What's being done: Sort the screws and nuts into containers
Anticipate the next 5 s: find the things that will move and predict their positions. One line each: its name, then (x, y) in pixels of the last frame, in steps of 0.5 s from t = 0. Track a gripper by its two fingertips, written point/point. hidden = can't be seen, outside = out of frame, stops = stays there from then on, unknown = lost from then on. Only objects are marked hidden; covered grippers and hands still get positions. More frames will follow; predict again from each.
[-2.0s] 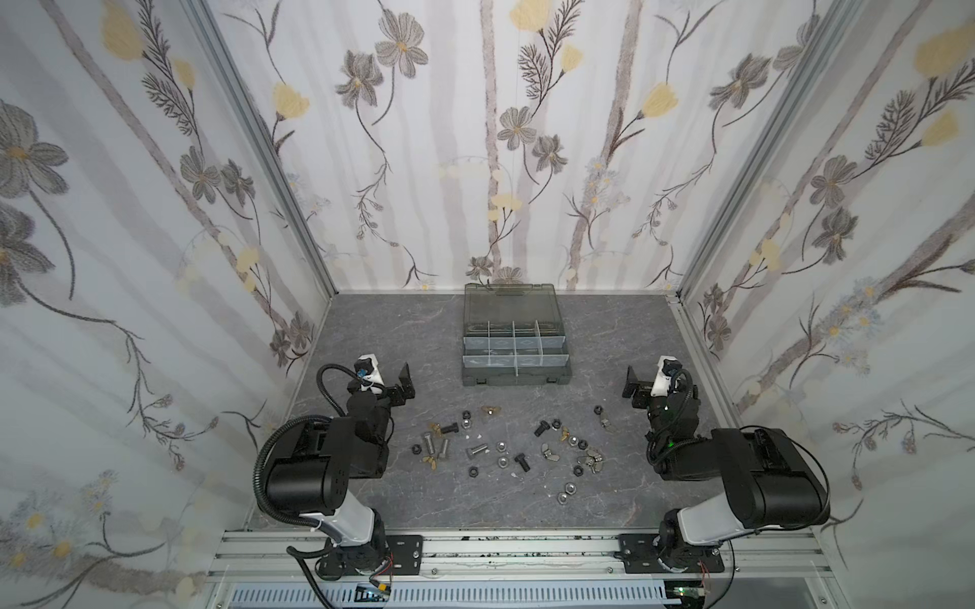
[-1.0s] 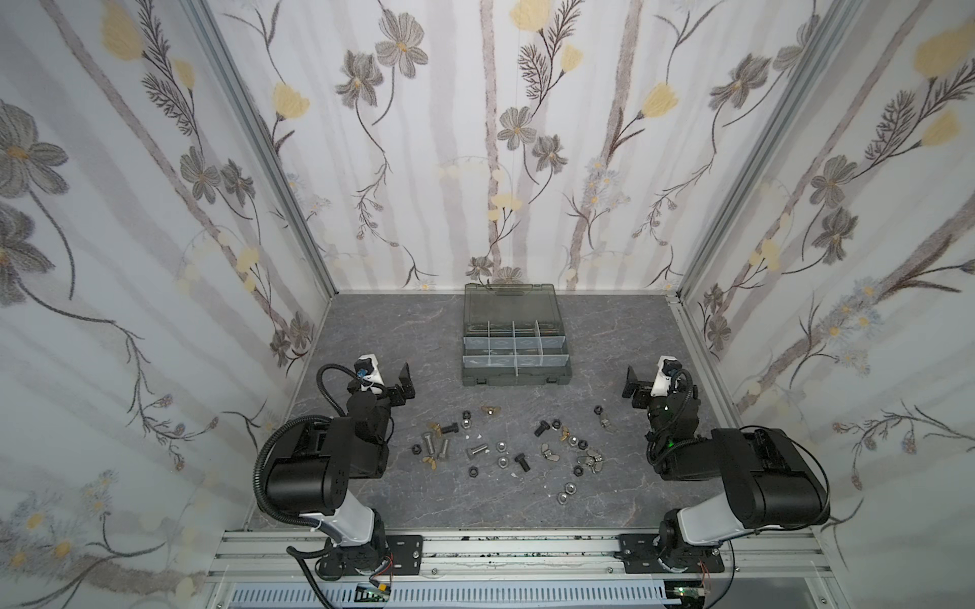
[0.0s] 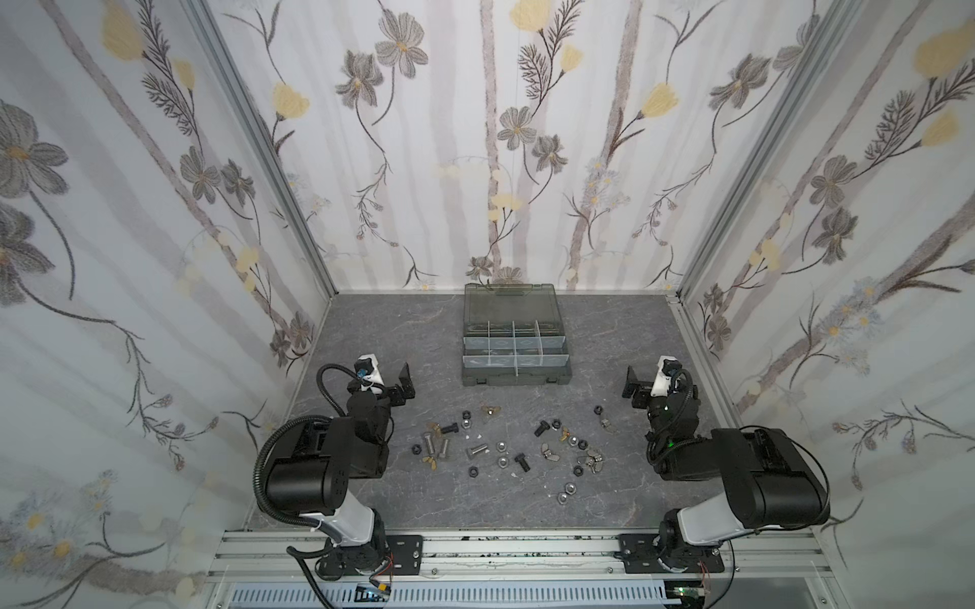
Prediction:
robot's left gripper: (368, 368)/(404, 364) (368, 368)/(404, 364) (364, 354)/(400, 348) (350, 282)/(394, 281) (384, 304)/(426, 312) (388, 312)/(429, 322) (391, 314)/(432, 325) (395, 316)/(435, 329) (398, 339)/(437, 356) (418, 375)/(454, 399) (422, 374)/(460, 400)
robot's right gripper: (629, 367)/(666, 370) (629, 367)/(666, 371) (635, 356)/(673, 360) (620, 351)/(649, 358) (592, 417)/(616, 422) (594, 423)/(614, 425) (594, 416)/(612, 417) (597, 422)/(610, 421) (599, 418)/(605, 418) (589, 373)/(595, 372) (565, 345)/(570, 344)

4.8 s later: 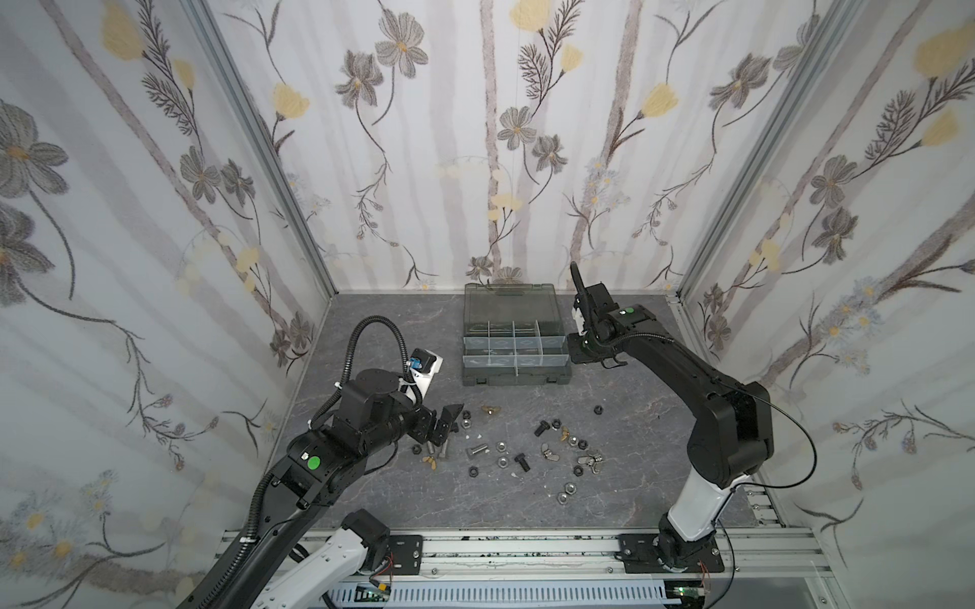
robot's right gripper: (575, 354)/(580, 354) (551, 324)/(555, 323) (548, 324)/(553, 324) (546, 326)/(552, 325) (541, 322)/(554, 320) (567, 374)/(584, 371) (587, 445)/(604, 447) (595, 459)/(608, 461) (596, 459)/(607, 461) (596, 462)/(605, 463) (595, 454)/(600, 454)

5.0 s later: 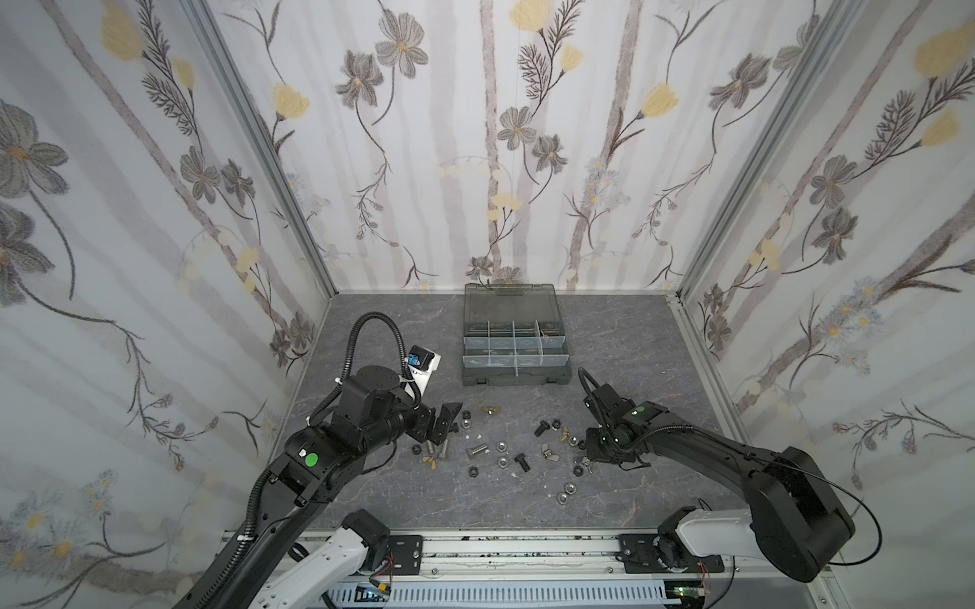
robot's right gripper: (595, 454)/(600, 454) (574, 380)/(579, 380) (548, 321)/(552, 321) (548, 326)/(553, 326) (545, 325)/(556, 323) (567, 361)/(580, 359) (582, 448)/(598, 448) (589, 469)/(603, 469) (581, 464)/(596, 464) (582, 463)/(590, 463) (580, 450)/(585, 450)

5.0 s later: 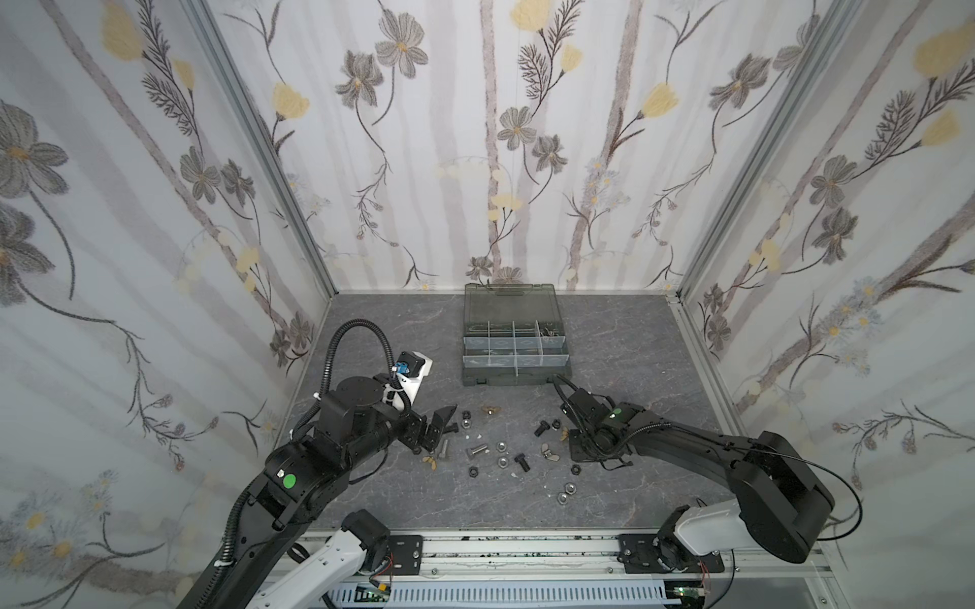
robot's right gripper: (580, 450)/(585, 450) (566, 347)/(571, 347) (552, 321)/(556, 321) (549, 330)/(553, 329) (545, 322)/(556, 321) (548, 413)/(563, 408) (537, 458)/(553, 453) (534, 459)/(547, 454) (540, 455)/(546, 453) (548, 403)/(553, 402) (541, 324)/(546, 323)

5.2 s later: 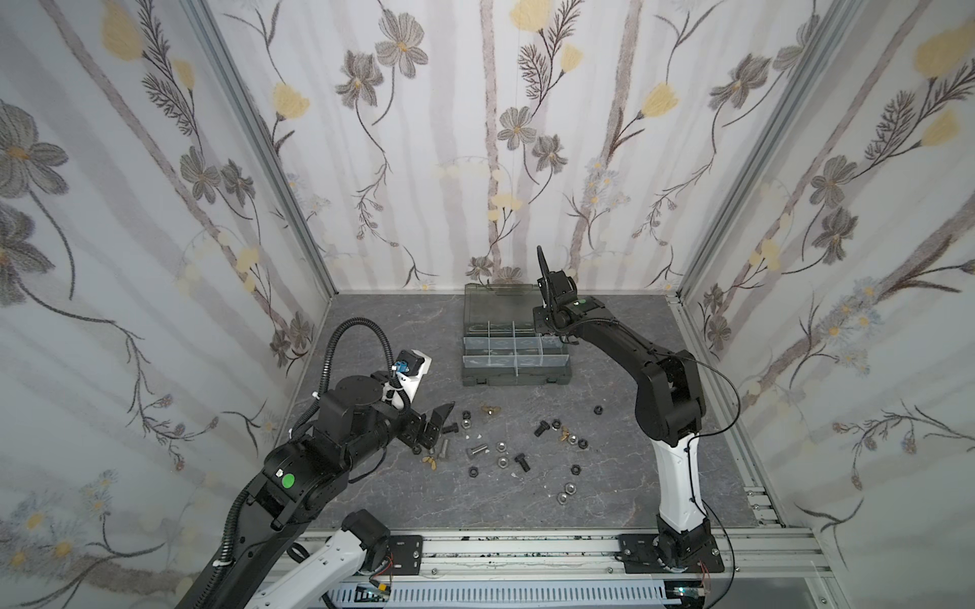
robot's right gripper: (544, 317)/(549, 317) (547, 322)/(552, 321) (543, 326)/(550, 325) (542, 320)/(550, 320) (520, 368)/(532, 364) (528, 432)/(541, 430) (532, 432)/(545, 433) (534, 424)/(546, 426) (538, 423)/(543, 423) (531, 410)/(534, 410) (532, 343)/(535, 342)

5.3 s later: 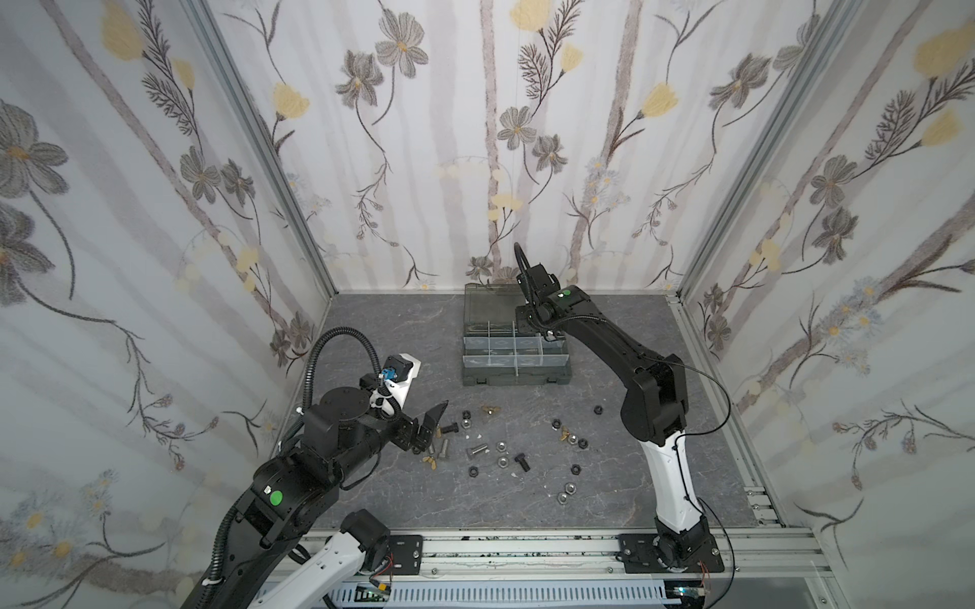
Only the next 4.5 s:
robot's right gripper: (528, 321)/(531, 321) (523, 320)/(526, 320) (521, 327)/(524, 327) (522, 323)/(531, 322) (521, 383)/(535, 379) (508, 466)/(525, 459) (516, 471)/(527, 466) (522, 453)/(526, 451) (545, 347)/(548, 347) (530, 304)/(533, 304)

